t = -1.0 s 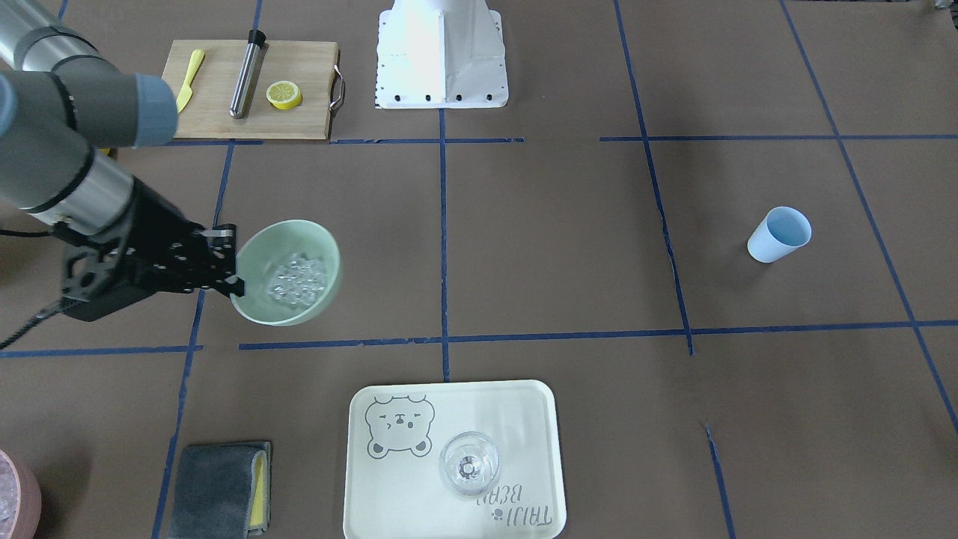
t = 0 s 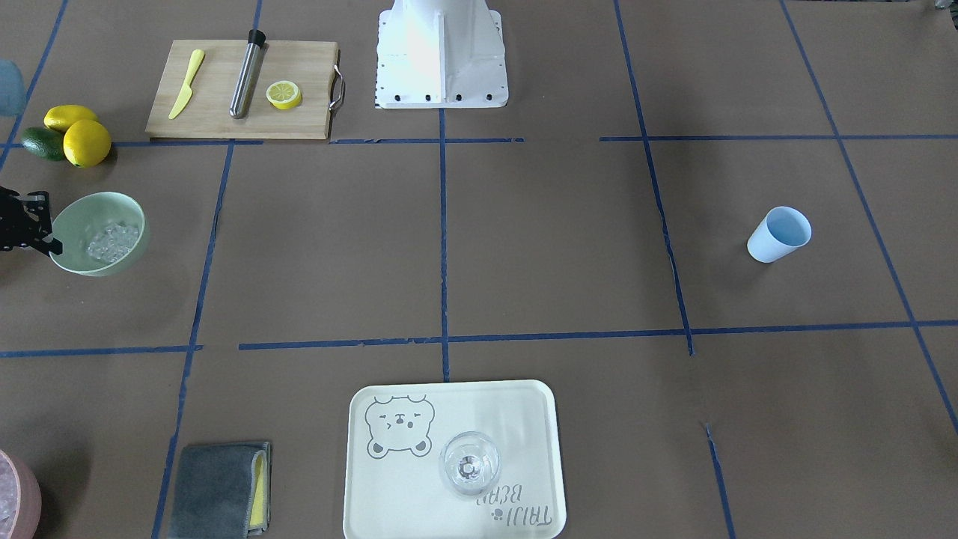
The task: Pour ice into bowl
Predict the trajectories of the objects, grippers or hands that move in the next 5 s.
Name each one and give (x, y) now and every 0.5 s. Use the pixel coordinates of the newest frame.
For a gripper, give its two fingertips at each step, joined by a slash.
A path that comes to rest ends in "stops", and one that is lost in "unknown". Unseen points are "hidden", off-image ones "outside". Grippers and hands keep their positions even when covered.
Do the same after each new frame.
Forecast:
robot's right gripper: (51, 247)/(49, 248) (50, 255)/(47, 256) (58, 260)/(55, 261) (35, 258)/outside outside outside outside outside outside stops

